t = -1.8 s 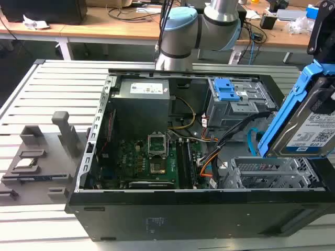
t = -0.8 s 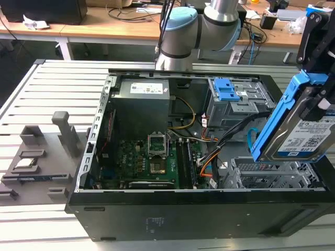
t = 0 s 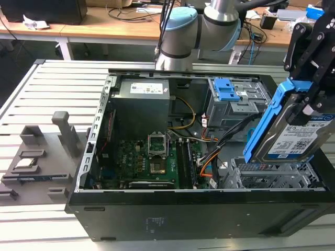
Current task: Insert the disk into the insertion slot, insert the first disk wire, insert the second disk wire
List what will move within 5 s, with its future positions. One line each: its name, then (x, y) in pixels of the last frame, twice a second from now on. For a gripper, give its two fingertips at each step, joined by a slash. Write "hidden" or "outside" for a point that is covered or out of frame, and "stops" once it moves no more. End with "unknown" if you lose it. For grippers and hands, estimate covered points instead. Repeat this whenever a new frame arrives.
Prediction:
hard disk in blue caddy: (298, 124) (292, 129) (287, 132) (285, 135) (282, 140) (279, 144) (276, 149) (274, 153) (273, 155) (271, 157) (268, 163)
black two-finger gripper: (297, 123)/(294, 117) (290, 128)/(287, 121) (285, 132)/(283, 125) (283, 135)/(281, 128) (280, 139)/(278, 133) (277, 144)/(275, 137) (274, 148)/(272, 141) (271, 152)/(269, 145) (270, 154)/(268, 147) (268, 156)/(266, 150) (267, 156)/(265, 148)

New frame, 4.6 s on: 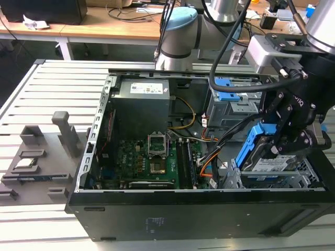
hard disk in blue caddy: (271, 157) (267, 165) (264, 172) (260, 179) (258, 183) stops
black two-finger gripper: (268, 157)/(266, 150) (267, 156)/(264, 148) (265, 154)/(263, 146) (264, 153)/(262, 144) (263, 152)/(261, 143) (264, 153)/(261, 143) (264, 153)/(262, 144) (265, 153)/(262, 144) (266, 153)/(264, 144) (273, 145)/(270, 136) (275, 138)/(273, 130)

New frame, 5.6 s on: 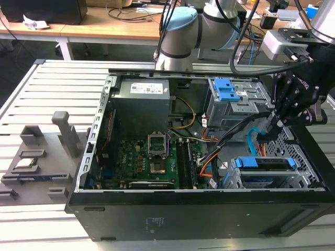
red and orange power cable with black connector: (266, 143) (266, 143) (266, 143) (266, 143) (266, 143) (266, 144) (266, 144) (266, 146) (267, 147) (268, 149) (269, 151)
black two-finger gripper: (273, 133)/(271, 128) (274, 135)/(270, 126) (274, 138)/(270, 127) (274, 140)/(270, 130) (274, 142)/(270, 132) (273, 141)/(271, 136) (274, 143)/(272, 138) (275, 146)/(273, 141) (276, 150)/(274, 145) (277, 154)/(275, 149) (278, 158)/(276, 153)

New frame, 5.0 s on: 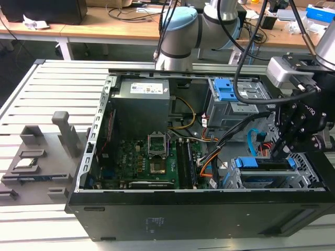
black two-finger gripper: (278, 158)/(276, 153) (279, 159)/(277, 154) (279, 160)/(277, 155) (279, 161)/(277, 156) (279, 161)/(277, 156) (280, 163)/(277, 155) (283, 157)/(279, 149) (288, 146)/(284, 138) (292, 140)/(288, 132) (292, 140)/(288, 132) (289, 139)/(285, 131)

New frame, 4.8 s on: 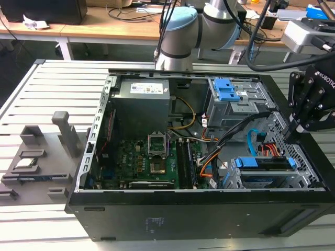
black two-finger gripper: (292, 140)/(288, 132) (284, 138)/(281, 130) (277, 136)/(274, 128) (266, 139)/(263, 130) (261, 141)/(258, 133) (260, 142)/(258, 136) (260, 142)/(258, 137) (261, 146)/(259, 140) (262, 150)/(260, 145) (263, 155)/(261, 149) (266, 158)/(264, 153)

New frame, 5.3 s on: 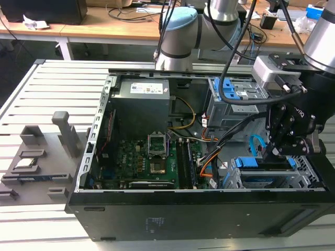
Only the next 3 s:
black two-finger gripper: (269, 161)/(266, 155) (269, 161)/(267, 155) (269, 162)/(267, 156) (269, 163)/(267, 157) (269, 163)/(267, 156) (272, 159)/(269, 152) (275, 156)/(272, 147)

